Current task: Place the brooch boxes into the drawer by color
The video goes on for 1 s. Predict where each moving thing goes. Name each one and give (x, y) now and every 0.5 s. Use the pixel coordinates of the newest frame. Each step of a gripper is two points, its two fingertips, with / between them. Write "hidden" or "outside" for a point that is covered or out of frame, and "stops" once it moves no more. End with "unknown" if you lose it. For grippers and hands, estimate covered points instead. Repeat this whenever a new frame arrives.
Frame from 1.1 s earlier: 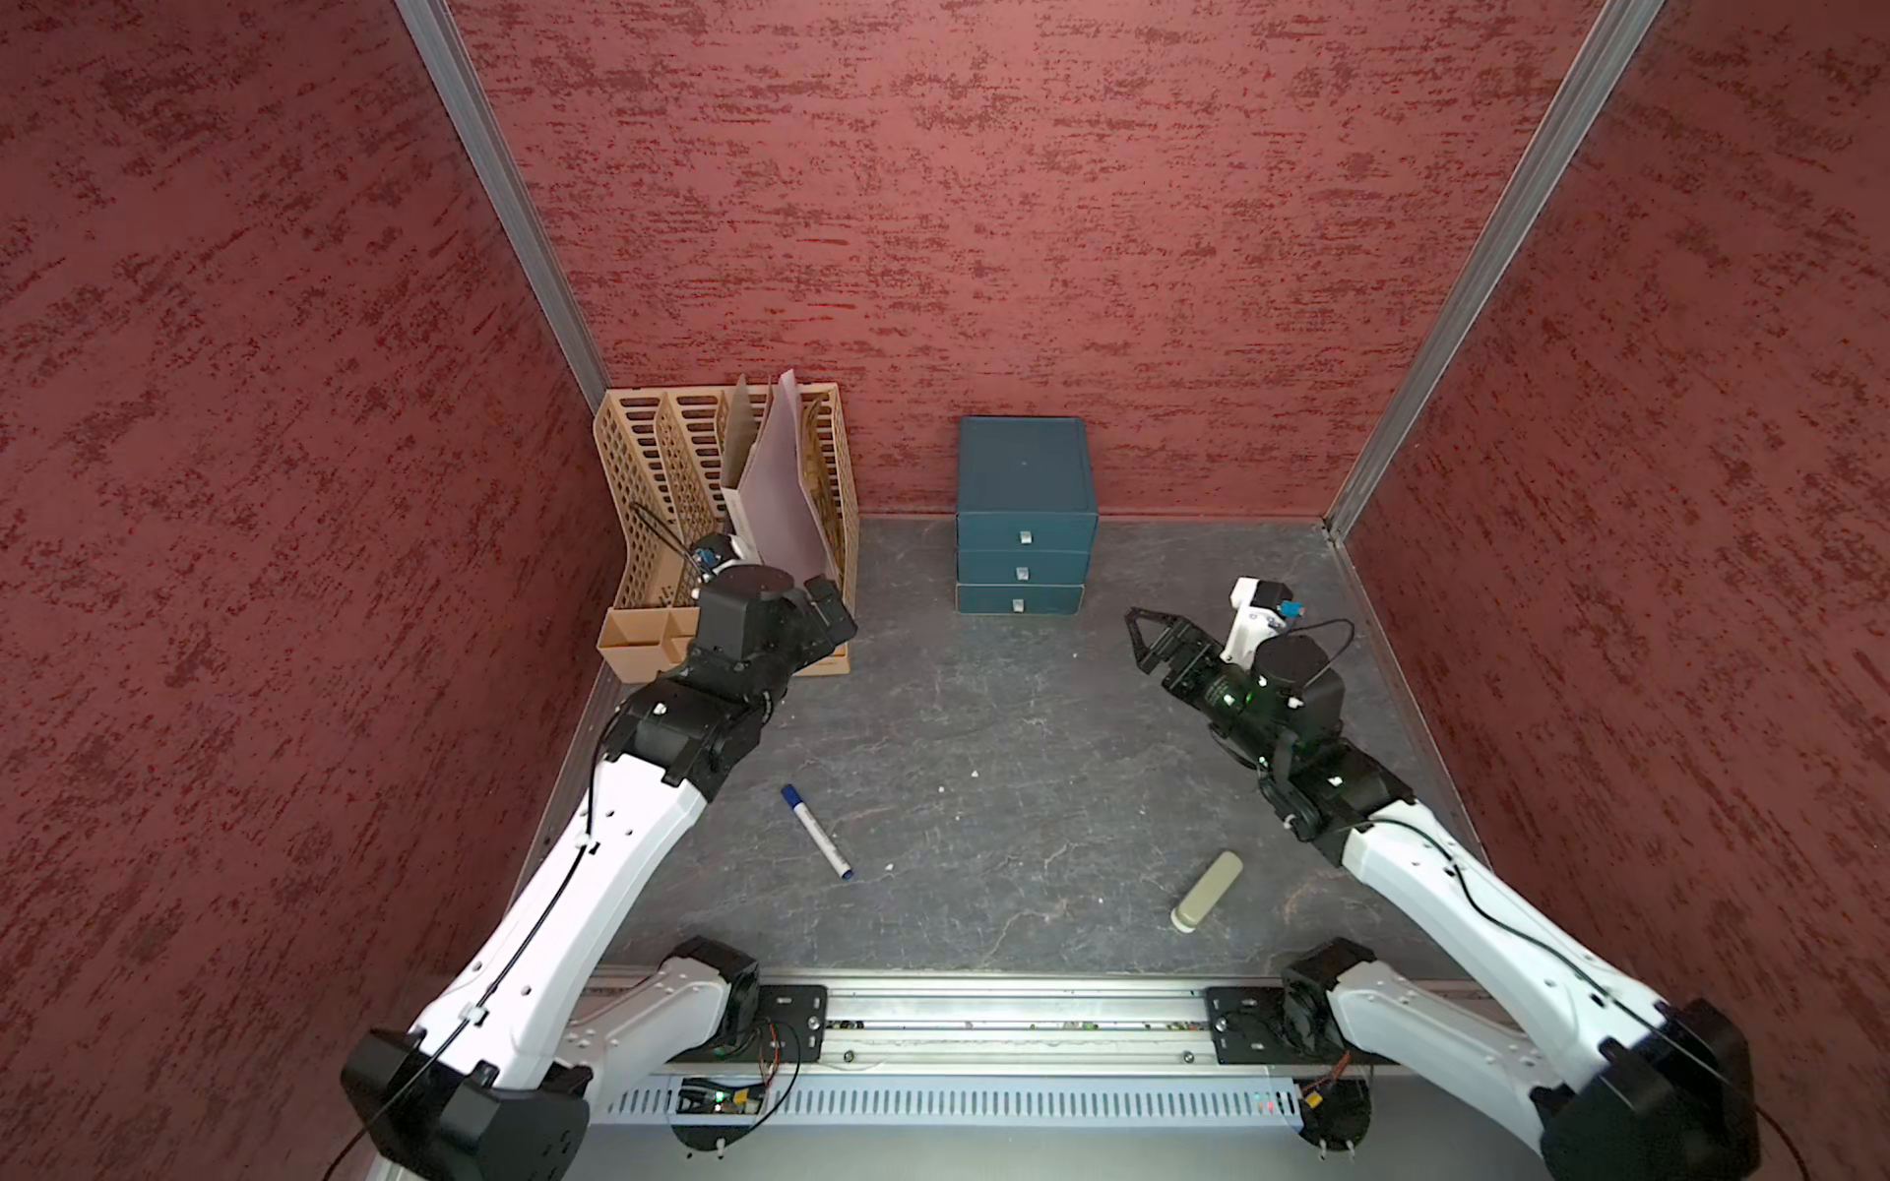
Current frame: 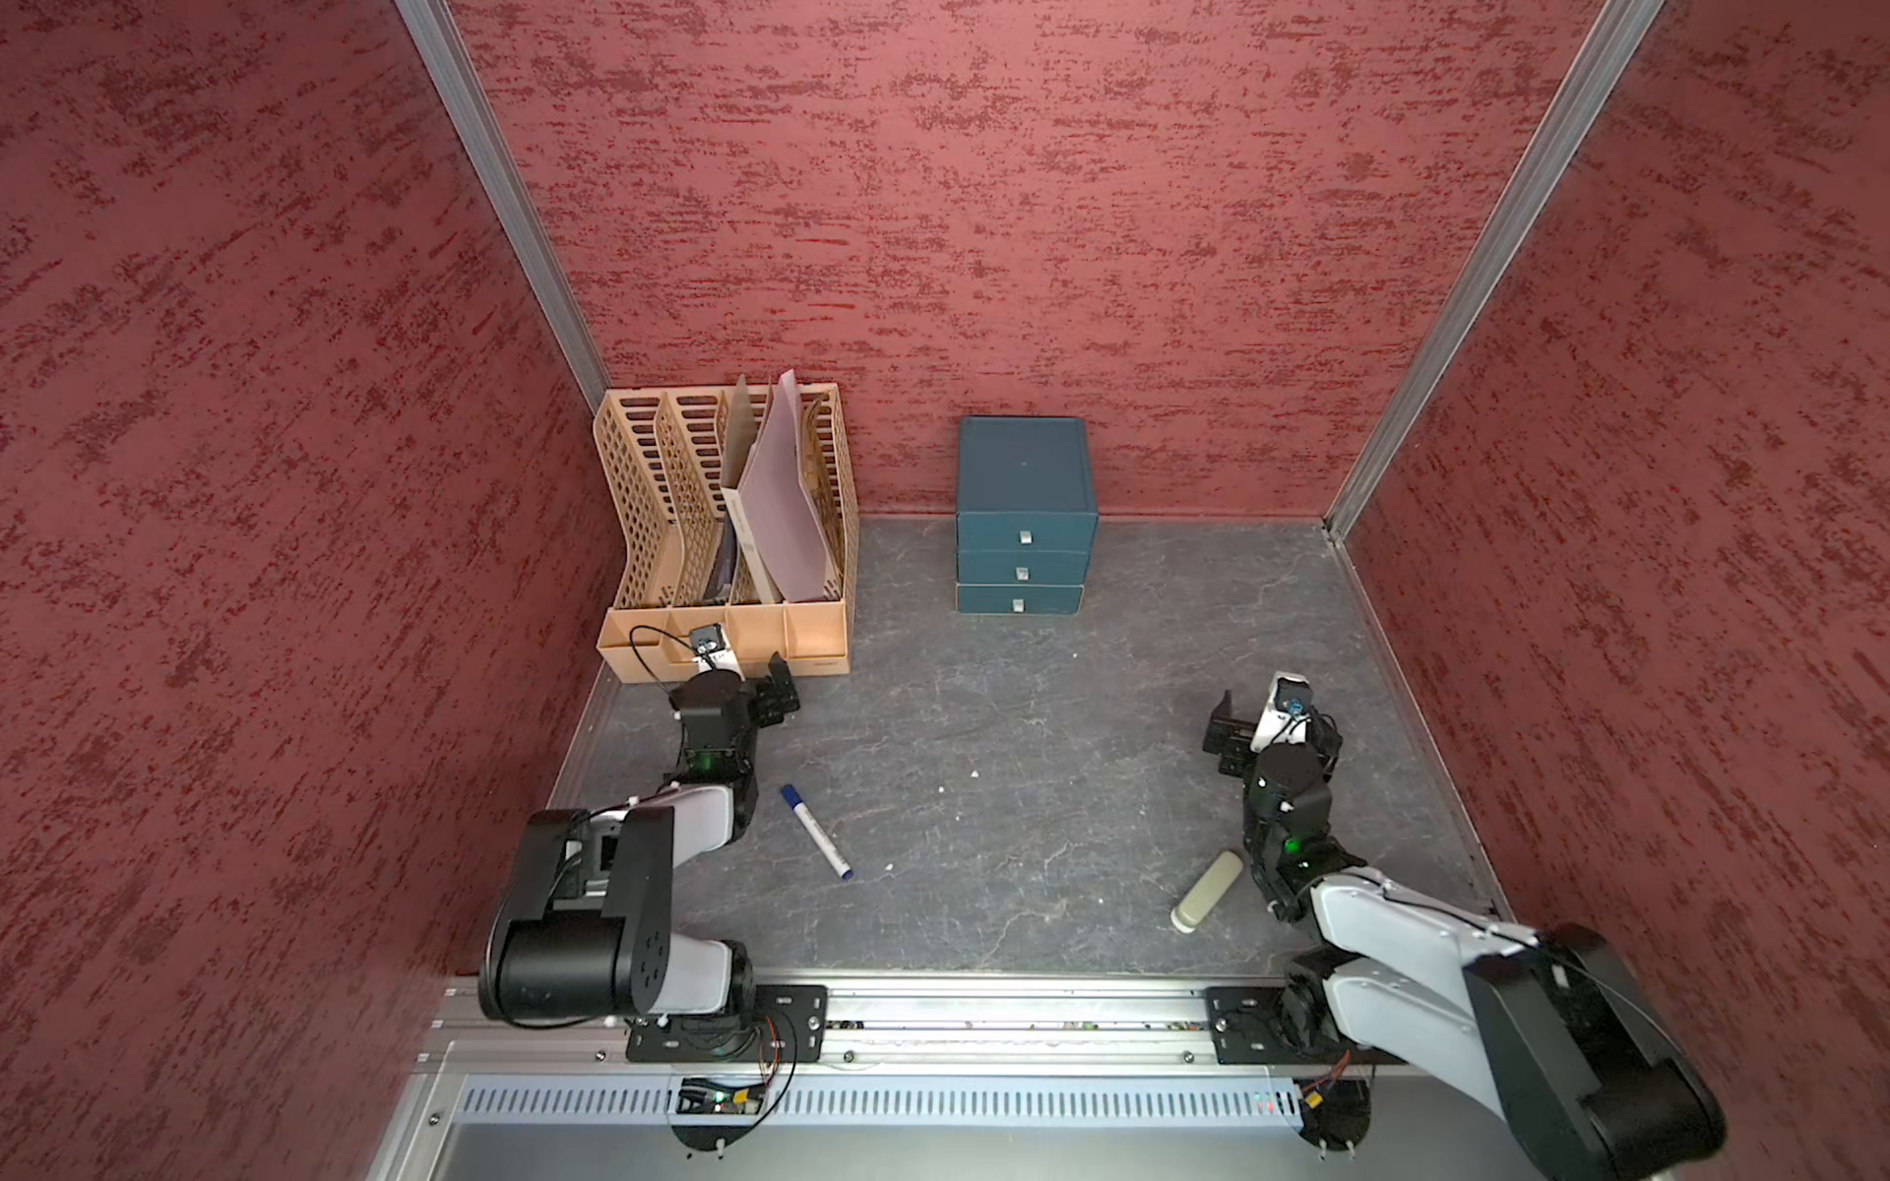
robot's right gripper: (1227, 696)/(1305, 711) (1205, 679)/(1278, 682) (1212, 645)/(1282, 651)

